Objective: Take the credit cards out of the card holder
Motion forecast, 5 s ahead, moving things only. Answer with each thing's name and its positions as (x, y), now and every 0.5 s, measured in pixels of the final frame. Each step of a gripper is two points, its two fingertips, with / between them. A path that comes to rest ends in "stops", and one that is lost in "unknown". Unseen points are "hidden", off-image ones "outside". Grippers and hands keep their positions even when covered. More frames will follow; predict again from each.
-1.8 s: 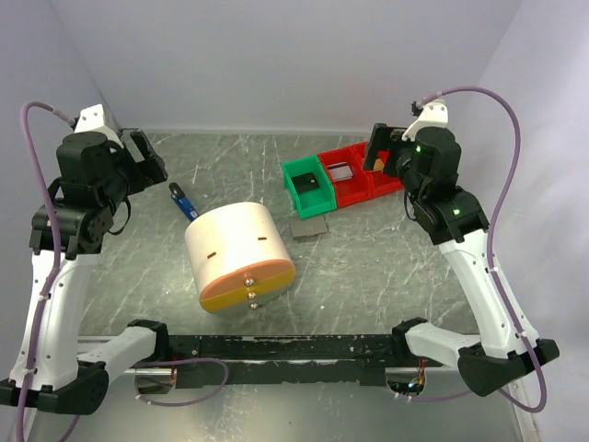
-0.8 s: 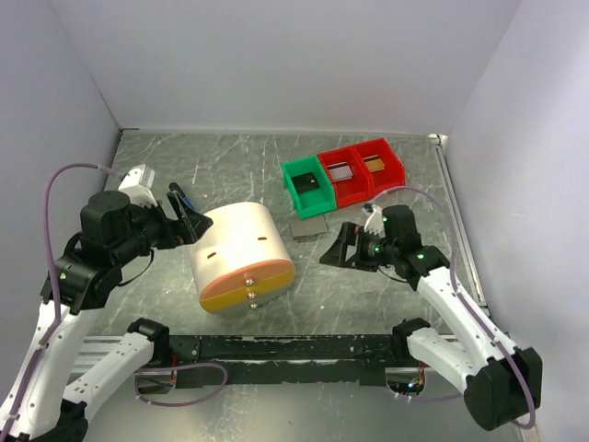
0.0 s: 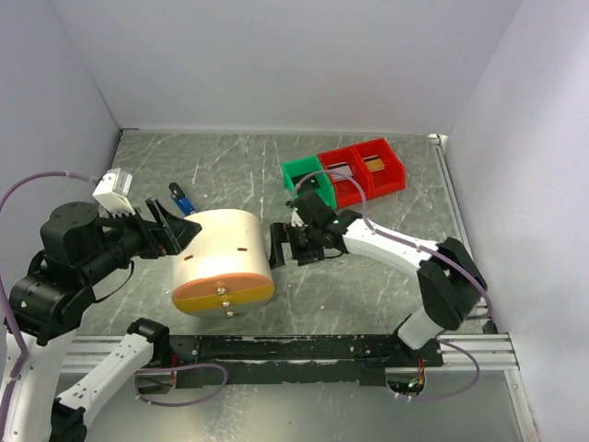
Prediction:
cream cylindrical drawer unit: (223, 262) (155, 271) (152, 270) (143, 265) (136, 259) (122, 243) (104, 232) (98, 229) stops
robot's left gripper: (175, 227)/(201, 225) (189, 234)/(212, 234) (214, 253)/(233, 253) (207, 283)/(226, 287) (193, 275)/(219, 274) (185, 238)/(214, 232) (172, 212)/(200, 203) (167, 199)/(193, 189) (192, 204)/(216, 200) (188, 237)/(212, 234) (189, 239)/(213, 236)
robot's right gripper: (268, 266)/(297, 264) (209, 260)/(237, 253) (308, 237)/(341, 242) (335, 248)/(368, 258) (327, 254)/(360, 262) (332, 258)/(365, 266) (335, 263)/(368, 271) (334, 266)/(367, 273) (332, 241)/(365, 245) (309, 233)/(332, 233) (317, 228)/(329, 229)

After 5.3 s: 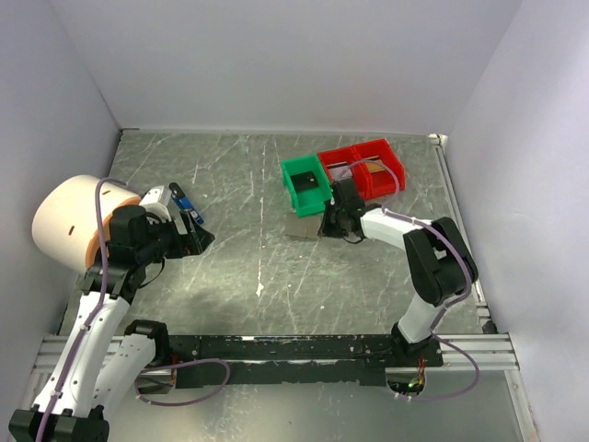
grey card holder: (303, 226) (306, 229) (304, 229) (302, 234) (303, 260) (305, 285) stops
green and red bin set: (342, 177) (344, 177) (344, 177) (344, 177) (344, 177) (344, 177) (344, 177) (342, 179) (317, 197) (294, 209) (294, 209)
robot's left gripper: (189, 239)/(213, 236) (187, 237)/(211, 234) (187, 237)/(211, 234) (188, 238)/(212, 235) (188, 238)/(212, 235) (188, 239)/(212, 236) (187, 239)/(211, 235) (185, 238)/(209, 234) (184, 238)/(208, 233) (171, 239)/(197, 231) (172, 240)/(197, 231)
robot's right gripper: (319, 234)/(320, 234) (320, 276)/(324, 277) (313, 240)/(329, 248) (318, 239)/(319, 240) (322, 286)/(326, 288) (298, 228)/(318, 229) (281, 200)/(307, 195) (273, 210)/(297, 204) (243, 234)/(267, 226) (215, 234)/(240, 224) (309, 184)/(339, 184)

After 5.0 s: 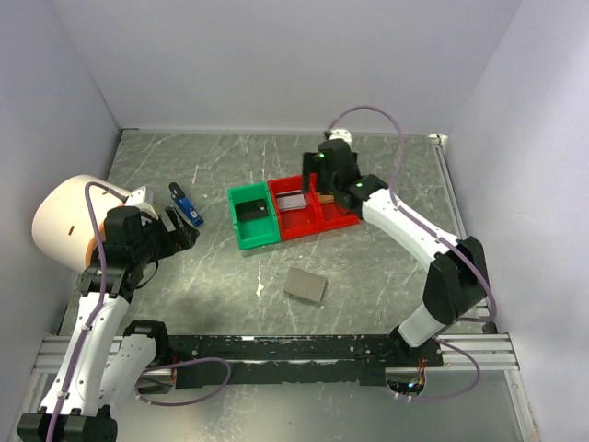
robot's right gripper: (304, 182)/(334, 181) (305, 209)/(332, 207) (303, 227)/(327, 224) (310, 233)/(335, 231) (291, 293)/(315, 282) (302, 296)/(315, 288) (298, 294)/(300, 293) (283, 299)/(285, 298) (281, 290)/(302, 277) (286, 275)/(298, 266) (287, 268)/(289, 268)

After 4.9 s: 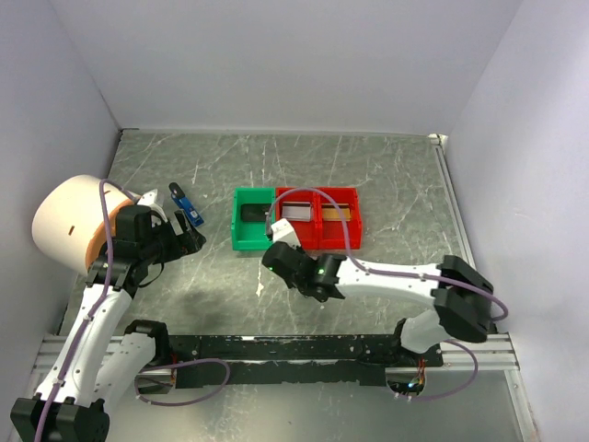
grey card holder: hidden (291, 290) (289, 297) (286, 299) stops
robot's left gripper: (179, 247)/(205, 239) (179, 247)/(205, 239) (181, 248)/(206, 240) (184, 249)/(210, 242) (184, 247)/(209, 239) (186, 244)/(211, 238) (189, 246)/(213, 240) (190, 246)/(214, 240) stops
robot's right gripper: (290, 268)/(291, 267) (290, 270)/(291, 269) (295, 276)/(305, 277) (304, 264)/(321, 268) (278, 234)/(298, 236) (291, 265)/(310, 262) (286, 278)/(302, 277) (277, 275)/(294, 274) (290, 280)/(307, 279) (266, 280)/(280, 278) (276, 281)/(292, 277)

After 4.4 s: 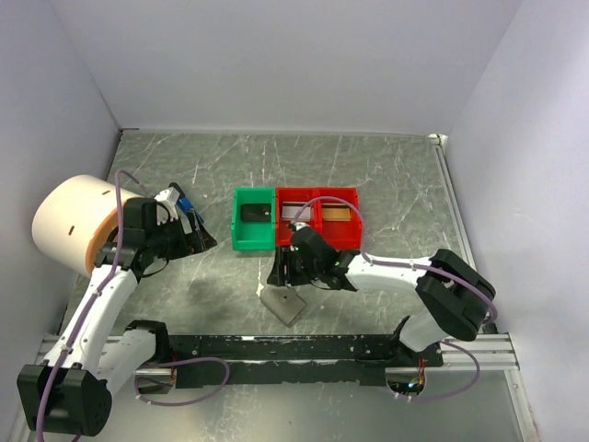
robot's left gripper: (192, 249)/(215, 242) (194, 248)/(217, 243) (195, 248)/(217, 243) (201, 246)/(217, 243) (248, 285)/(261, 283) (260, 300)/(271, 296) (253, 303)/(264, 297) (252, 303)/(263, 298) (254, 307)/(267, 302) (258, 308)/(274, 302) (259, 305)/(274, 299)
robot's right gripper: (268, 281)/(282, 280) (276, 278)/(293, 274) (283, 295)/(296, 288) (291, 299)/(302, 295) (294, 298)/(306, 295) (284, 298)/(294, 294) (277, 301)/(289, 296) (277, 295)/(288, 290) (284, 294)/(286, 293) (286, 296)/(288, 296) (303, 292)/(306, 292)

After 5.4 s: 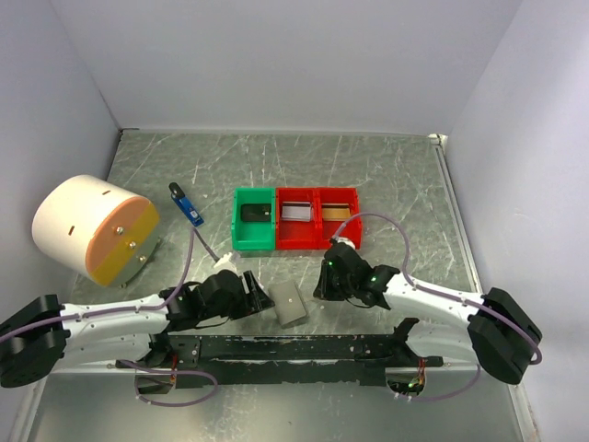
grey card holder: (289, 303) (290, 303) (290, 303) (290, 303) (287, 299) (270, 296) (267, 297) (279, 300) (287, 301) (269, 297) (273, 299)
robot's left gripper: (257, 308)/(273, 303) (262, 306)/(278, 301) (262, 306)/(279, 301) (261, 307)/(278, 303) (258, 305)/(279, 299) (254, 301)/(273, 294) (244, 298)/(266, 291) (244, 298)/(267, 291) (258, 297)/(278, 292) (247, 292)/(267, 286) (254, 298)/(275, 292)
robot's right gripper: (315, 293)/(318, 294) (312, 293)/(323, 292) (307, 291)/(322, 288) (306, 293)/(312, 290) (304, 290)/(305, 290) (282, 291)/(283, 291) (273, 286)/(274, 286) (314, 307)/(316, 307) (312, 302)/(314, 302) (281, 291)/(283, 291) (301, 303)/(302, 303)

